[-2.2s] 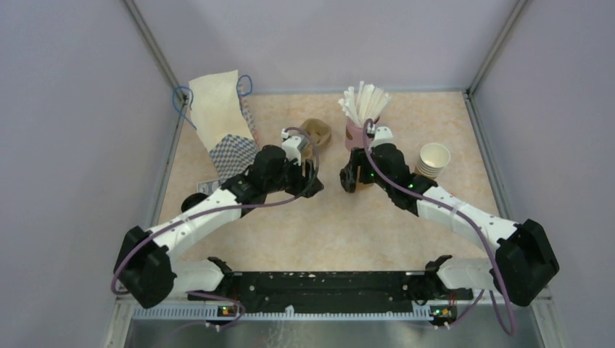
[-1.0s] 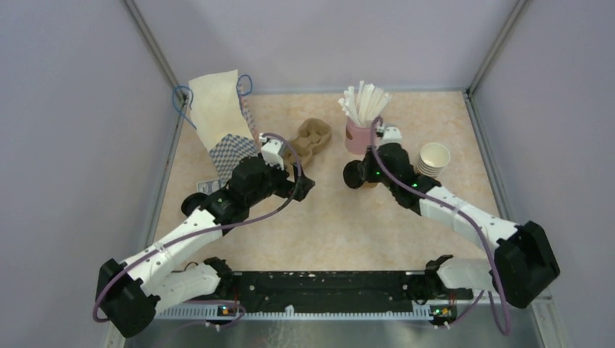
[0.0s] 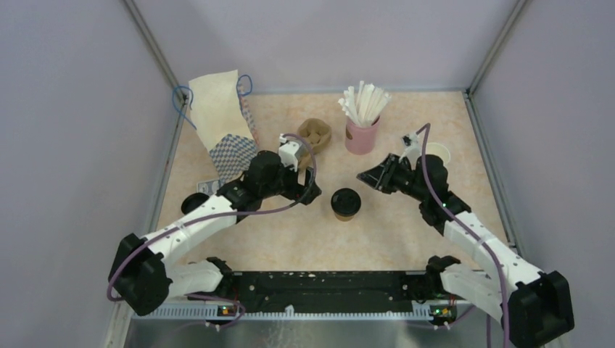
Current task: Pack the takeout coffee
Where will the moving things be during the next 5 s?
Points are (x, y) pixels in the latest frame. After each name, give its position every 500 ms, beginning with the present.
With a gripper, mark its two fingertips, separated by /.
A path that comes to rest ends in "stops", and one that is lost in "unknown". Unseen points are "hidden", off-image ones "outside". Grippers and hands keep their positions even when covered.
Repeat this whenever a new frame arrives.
coffee cup with black lid: (344, 204) (344, 204) (344, 204) (344, 204) (344, 204) (347, 204) (356, 204) (364, 205) (371, 205) stops
robot's left gripper: (299, 181)/(320, 191) (294, 175)/(316, 186) (290, 176)/(312, 186) (265, 131)/(295, 139) (262, 128)/(292, 137) (248, 131)/(279, 137) (261, 136)/(290, 144) (302, 125)/(324, 136) (302, 138)/(316, 145) stops
robot's right gripper: (358, 175)/(360, 176) (335, 196)/(336, 197) (335, 189)/(337, 189) (331, 168)/(353, 162) (322, 195)/(345, 181) (332, 200)/(354, 186) (347, 197)/(368, 188) (361, 190)/(390, 185) (373, 175)/(402, 170) stops

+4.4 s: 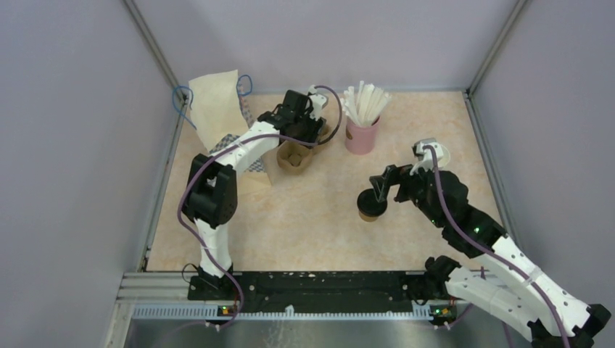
robot's right gripper: (372, 176)/(400, 170) (370, 177)/(397, 170) (368, 178)/(395, 171) (367, 178)/(395, 171) (366, 178)/(394, 171) (364, 180)/(391, 173) (359, 187)/(383, 181) (359, 189)/(382, 182) (361, 191)/(384, 184) stops

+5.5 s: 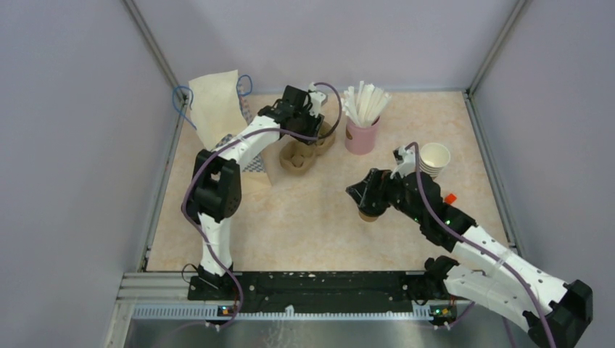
robot's left gripper: (306, 136)/(316, 141) (301, 131)/(319, 141) (308, 141)/(314, 144) (304, 132)/(314, 136) (302, 106)/(326, 110) (281, 66)/(309, 73) (293, 93)/(317, 85) (298, 110)/(318, 98) (292, 120)/(306, 122) (303, 128)/(313, 132) (306, 133)/(314, 136)
robot's right gripper: (348, 187)/(370, 186) (346, 178)/(370, 175) (354, 155)/(378, 155) (361, 121)/(391, 120) (363, 119)/(397, 115) (370, 110)/(404, 107) (375, 106)/(409, 104) (380, 114)/(414, 116) (371, 112)/(406, 108) stops

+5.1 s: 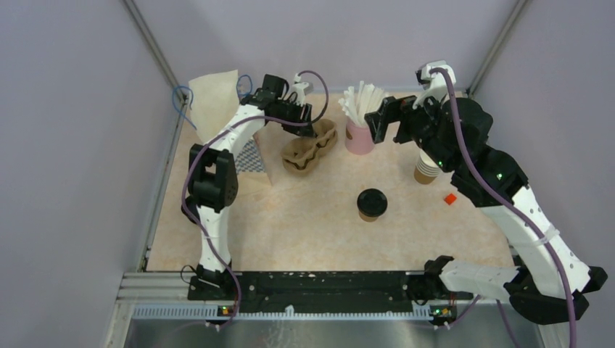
brown pulp cup carrier: (309, 145) (309, 145) (309, 145) (310, 137) (307, 109) (276, 65) (208, 49) (218, 83) (220, 104) (219, 119) (223, 127)
robot's left gripper: (307, 133)/(315, 136) (306, 138)/(314, 141) (307, 139)/(313, 141) (309, 133)/(314, 135) (307, 106)/(314, 109) (274, 62)/(283, 63) (195, 44)/(207, 42) (210, 84)/(220, 82) (212, 109)/(222, 106) (216, 112)/(225, 110) (215, 91)/(224, 88)

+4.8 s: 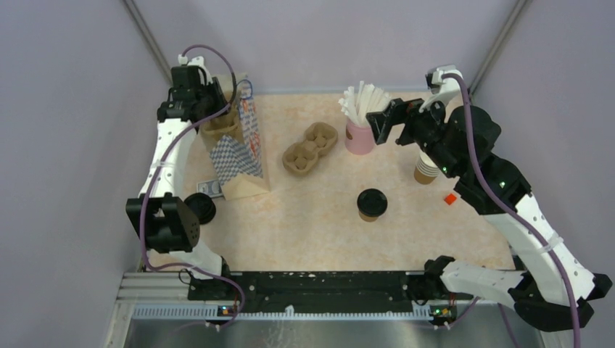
brown pulp cup carrier: (221, 123) (224, 131) (228, 139) (231, 143) (233, 145) (234, 146) (238, 147) (248, 148) (256, 171) (262, 184) (264, 191)
checkered paper bag: (231, 137) (231, 138) (231, 139) (231, 139) (231, 139) (232, 139) (238, 139) (258, 138) (267, 165) (272, 177) (274, 183)
robot's left gripper: (220, 109)/(228, 107) (218, 97)/(226, 94) (229, 126)/(230, 126) (206, 94)/(231, 85) (184, 106)/(214, 95) (203, 139)/(233, 133) (214, 132)/(225, 131) (234, 129)/(234, 129) (247, 155)/(247, 155) (254, 174)/(254, 174) (255, 177)/(255, 177)
robot's right gripper: (369, 113)/(403, 105) (363, 114)/(397, 106) (364, 111)/(399, 102) (358, 112)/(393, 103) (340, 114)/(371, 106) (333, 116)/(361, 117) (336, 118)/(364, 116) (339, 115)/(368, 112) (324, 115)/(353, 104) (292, 115)/(310, 99) (284, 128)/(294, 113)

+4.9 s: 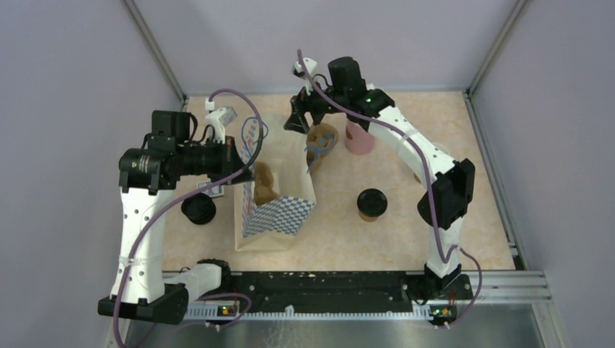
brown pulp cup carrier: (264, 190) (263, 192) (278, 186) (297, 194) (301, 205) (302, 206) (302, 207) (302, 207) (302, 207) (302, 207) (286, 180)
stack of pulp cup carriers: (309, 149) (309, 149) (324, 149) (338, 149) stops
checkered paper bag: (274, 183) (272, 185) (275, 183) (285, 190) (290, 198) (291, 197) (291, 196) (291, 196) (291, 196) (291, 196) (284, 174)
robot's left gripper: (255, 177)/(255, 177) (256, 178)/(256, 178) (245, 169)/(263, 172) (232, 144)/(257, 144) (226, 144)/(252, 136) (222, 162)/(250, 154) (214, 165)/(245, 162) (218, 180)/(248, 179) (228, 194)/(255, 192) (238, 201)/(255, 198) (235, 140)/(235, 140)
robot's right gripper: (284, 127)/(294, 112) (282, 132)/(289, 120) (297, 134)/(297, 133) (341, 161)/(341, 161) (342, 183)/(342, 182) (334, 164)/(349, 161) (328, 135)/(351, 133) (332, 134)/(356, 136) (320, 144)/(344, 140) (331, 156)/(336, 155) (320, 129)/(320, 129)

